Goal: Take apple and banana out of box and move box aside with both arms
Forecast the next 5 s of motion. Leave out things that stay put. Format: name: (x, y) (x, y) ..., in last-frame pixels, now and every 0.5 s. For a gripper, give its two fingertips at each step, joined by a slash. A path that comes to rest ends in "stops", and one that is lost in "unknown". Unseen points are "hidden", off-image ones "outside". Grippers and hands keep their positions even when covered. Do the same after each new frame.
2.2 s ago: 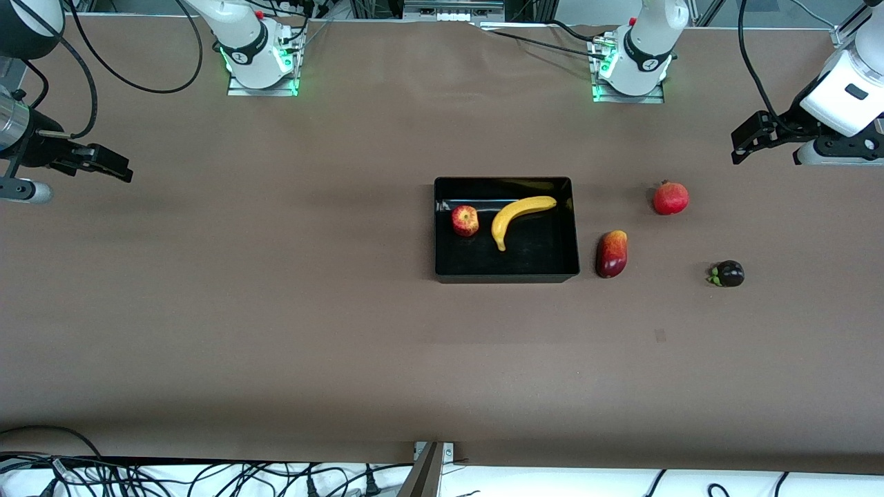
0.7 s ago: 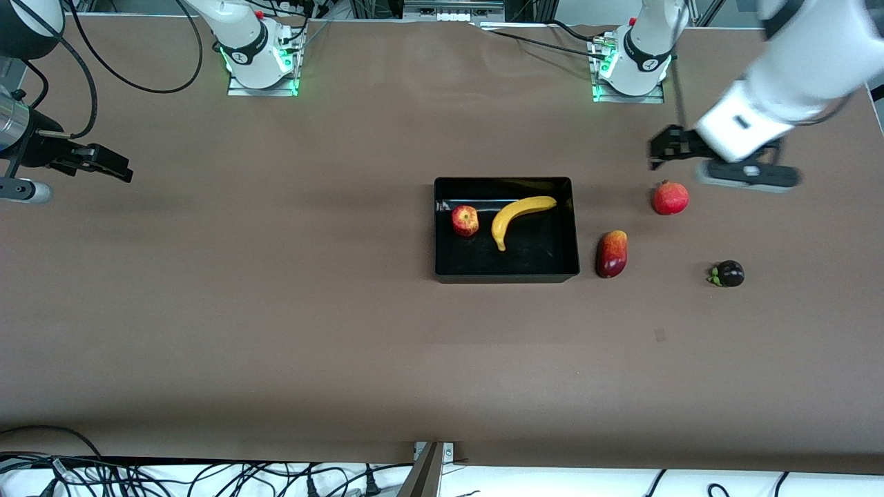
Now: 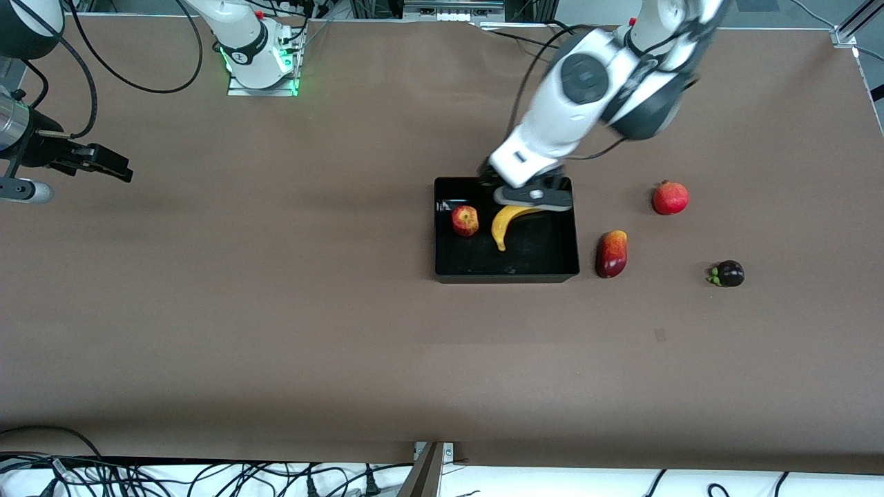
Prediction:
red-yellow apple: (466, 221) (466, 221) (466, 221) (494, 223) (542, 225) (595, 231) (647, 250) (664, 259) stops
robot's left gripper: (491, 187)/(533, 192) (447, 200)/(483, 207) (444, 205)/(478, 214) (456, 217)/(482, 226) (477, 219)/(504, 227) (588, 221)/(617, 231) (646, 245)/(672, 258) (650, 251)/(677, 266) (607, 218)/(641, 240) (533, 190)/(560, 218) (519, 196)/(543, 223)

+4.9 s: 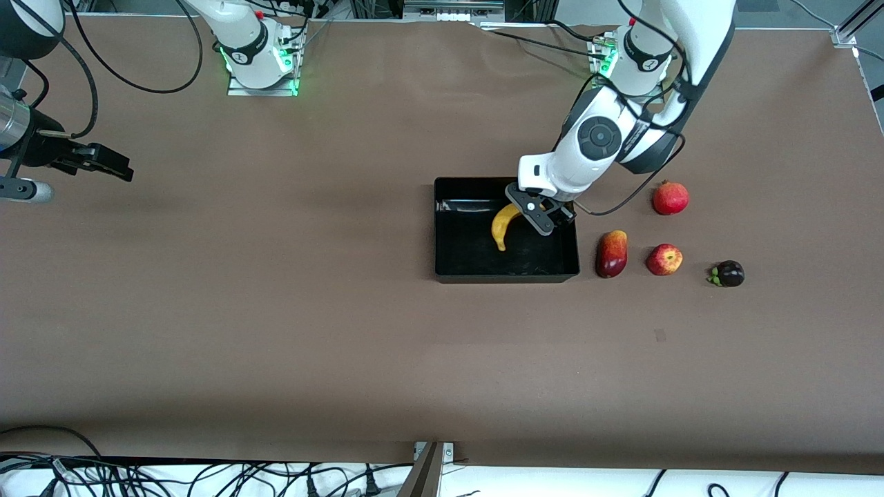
yellow banana: (521, 218) (521, 218) (521, 220) (522, 228) (525, 228) (563, 222) (623, 271) (651, 330) stops
black plastic box: (507, 229) (507, 229) (507, 229) (507, 229) (507, 229) (507, 229) (507, 229) (507, 229) (507, 229) (505, 230) (473, 240)
robot's left gripper: (522, 195)/(547, 223) (509, 199)/(532, 225) (505, 202)/(527, 228) (513, 213)/(524, 227) (520, 213)/(529, 223) (553, 188)/(564, 198) (630, 257)/(640, 269) (643, 313)/(652, 325) (640, 309)/(658, 336) (725, 237)/(771, 273) (734, 156)/(790, 170)
robot's right gripper: (78, 170)/(128, 176) (81, 171)/(131, 176) (81, 171)/(131, 176) (81, 171)/(131, 176) (81, 171)/(131, 176) (91, 170)/(142, 174) (180, 180)/(226, 175) (330, 206)/(373, 201) (397, 218)/(436, 217) (425, 220)/(441, 219) (416, 230)/(417, 230)

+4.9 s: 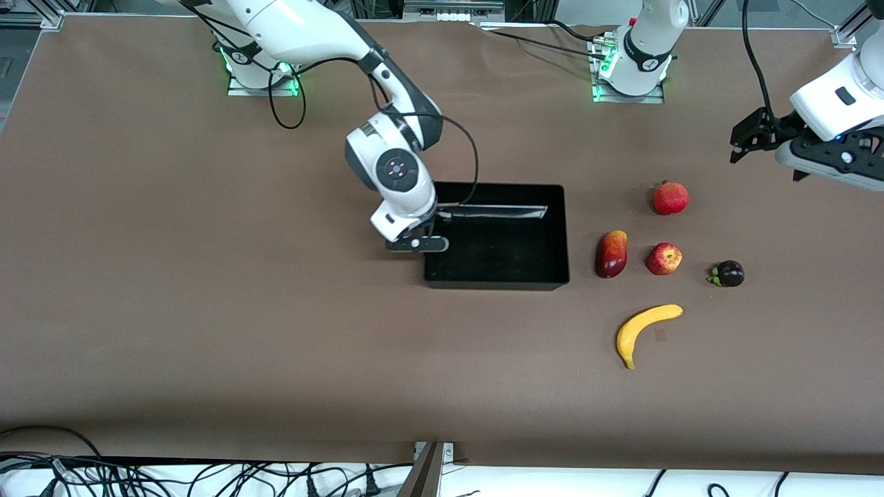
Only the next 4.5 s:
black plastic box: (497, 236) (392, 254) (280, 253) (226, 249) (235, 243) stops
robot's right gripper: (427, 226)/(429, 226) (322, 237)/(324, 237) (192, 235)/(194, 235) (161, 234)/(163, 234) (167, 230)/(169, 230) (134, 228)/(163, 227) (83, 215)/(128, 210) (74, 189)/(123, 185) (59, 185)/(109, 183) (51, 185)/(103, 184)

